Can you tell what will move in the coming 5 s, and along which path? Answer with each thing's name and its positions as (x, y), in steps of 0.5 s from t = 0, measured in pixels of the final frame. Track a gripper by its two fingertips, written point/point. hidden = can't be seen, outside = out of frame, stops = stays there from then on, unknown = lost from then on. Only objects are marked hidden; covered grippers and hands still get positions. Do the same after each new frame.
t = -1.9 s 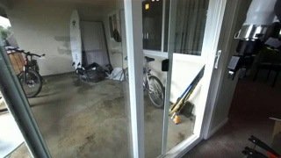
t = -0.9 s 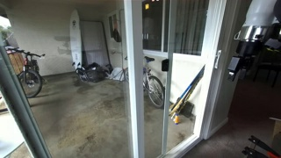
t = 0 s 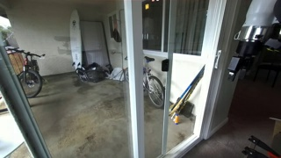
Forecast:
gripper: (240, 79)/(231, 81) (240, 79)/(231, 81) (240, 79)/(231, 81) (240, 78)/(230, 79) (238, 73)/(227, 73) (253, 65)/(243, 63) (259, 62)/(250, 61) (259, 62)/(250, 61) (259, 62)/(250, 61) (259, 62)/(250, 61) (254, 60)/(245, 58)

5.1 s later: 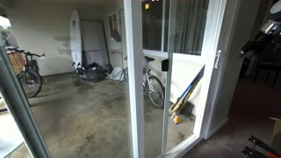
gripper: (249, 59)/(240, 58) (230, 62)/(222, 61) (226, 60)/(218, 60) (225, 59)/(216, 60) (225, 59)/(216, 60) (225, 59)/(216, 60) (225, 59)/(216, 60) (222, 56)/(213, 58) (219, 57)/(211, 60) stops

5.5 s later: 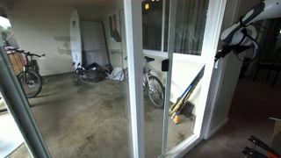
gripper: (222, 57)/(215, 61) (224, 56)/(217, 59) (221, 57)/(215, 60) (221, 60)/(215, 63) (217, 61)/(211, 64) (218, 61)/(213, 65) (220, 63)/(214, 66) (228, 60)/(221, 63) (228, 55)/(221, 59) (225, 59)/(218, 63) (225, 59)/(218, 63)

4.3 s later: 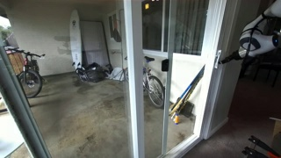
gripper: (225, 59)/(219, 63) (225, 59)/(218, 63) (225, 59)/(218, 63) (225, 59)/(218, 63) (224, 59)/(218, 63) (219, 59)/(213, 63) (217, 60)/(211, 63) (217, 61)/(211, 65) (216, 66)/(210, 70) stops

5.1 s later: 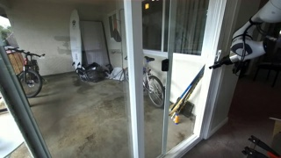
gripper: (214, 64)/(209, 68) (213, 62)/(209, 65) (213, 69)/(210, 73) (216, 70)/(214, 74) (223, 64)/(220, 67) (219, 58)/(215, 61) (219, 59)/(215, 62) (218, 60)/(214, 63) (215, 61)/(211, 63) (217, 63)/(213, 66) (207, 62)/(205, 66)

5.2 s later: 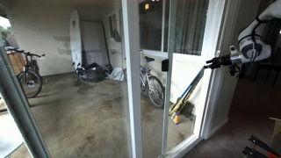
gripper: (206, 63)/(204, 67) (216, 67)/(213, 71) (221, 63)/(216, 66) (216, 60)/(210, 61) (214, 64)/(208, 66) (214, 65)/(209, 67) (216, 65)/(211, 69) (208, 67)/(204, 71) (217, 70)/(212, 73) (218, 64)/(213, 67) (217, 61)/(212, 63)

